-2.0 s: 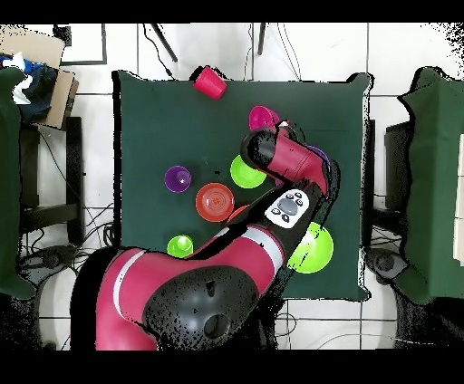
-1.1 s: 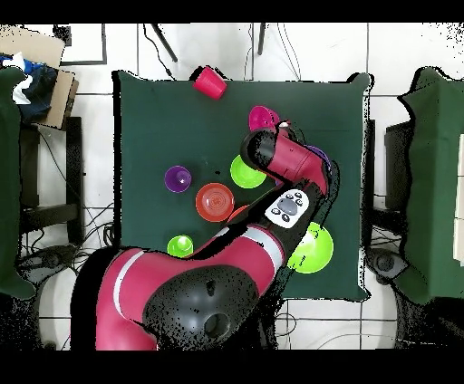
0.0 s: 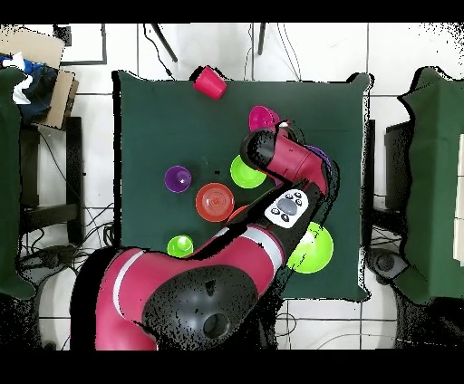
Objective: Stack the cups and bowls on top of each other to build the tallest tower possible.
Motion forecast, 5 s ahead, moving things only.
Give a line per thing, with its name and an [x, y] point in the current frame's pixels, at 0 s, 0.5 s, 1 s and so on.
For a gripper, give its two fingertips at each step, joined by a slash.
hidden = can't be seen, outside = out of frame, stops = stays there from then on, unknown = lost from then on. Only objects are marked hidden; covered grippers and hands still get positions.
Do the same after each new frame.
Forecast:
gripper: [302, 134]/[302, 134] [302, 134]/[302, 134] [302, 134]/[303, 135] [299, 129]/[306, 140] [299, 129]/[306, 140] [299, 129]/[306, 140] [299, 129]/[306, 140] [300, 130]/[307, 141] [301, 131]/[308, 143] [300, 134]/[307, 146] [299, 138]/[306, 149]

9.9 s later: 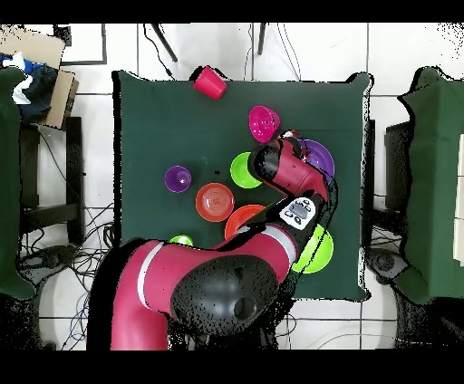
large purple bowl: [307, 167] [309, 167] [310, 167] [311, 167] [313, 165] [322, 159] [324, 157] [320, 165] [315, 175] [313, 185] [316, 187]
gripper: [303, 134]/[309, 146] [302, 134]/[308, 145] [301, 134]/[308, 145] [301, 134]/[307, 145] [302, 135]/[307, 143] [309, 135]/[310, 137] [309, 135]/[310, 136] [307, 139]/[308, 139] [308, 151]/[308, 151] [309, 156]/[309, 156] [312, 157]/[312, 157]

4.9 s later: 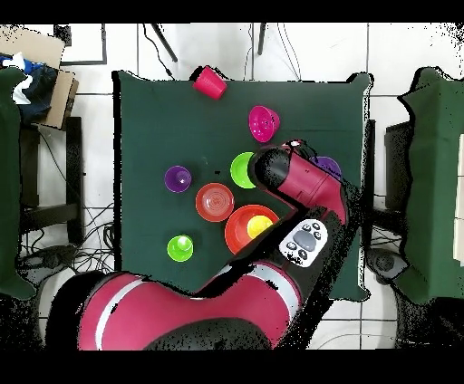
large purple bowl: [315, 185] [317, 193] [314, 202] [307, 203] [296, 202] [286, 200] [280, 198] [276, 197] [274, 197] [272, 196] [265, 198]
gripper: [311, 156]/[311, 156] [316, 163]/[316, 163] [316, 170]/[316, 170] [310, 170]/[310, 170] [298, 169]/[298, 169] [284, 165]/[284, 165] [277, 164]/[277, 164] [274, 164]/[274, 164] [272, 161]/[272, 161] [270, 160]/[270, 160] [261, 160]/[261, 160]

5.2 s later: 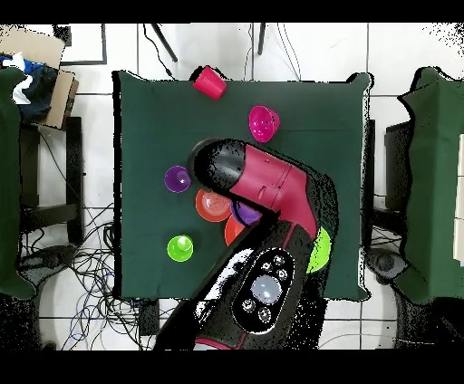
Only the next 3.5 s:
large purple bowl: [261, 199] [259, 204] [259, 209] [261, 210] [267, 214] [272, 217] [269, 217] [264, 215]
gripper: [256, 162]/[256, 162] [254, 169]/[254, 169] [255, 175]/[255, 175] [256, 175]/[256, 175] [264, 178]/[264, 178] [273, 181]/[273, 181] [271, 182]/[271, 182] [268, 184]/[268, 184]

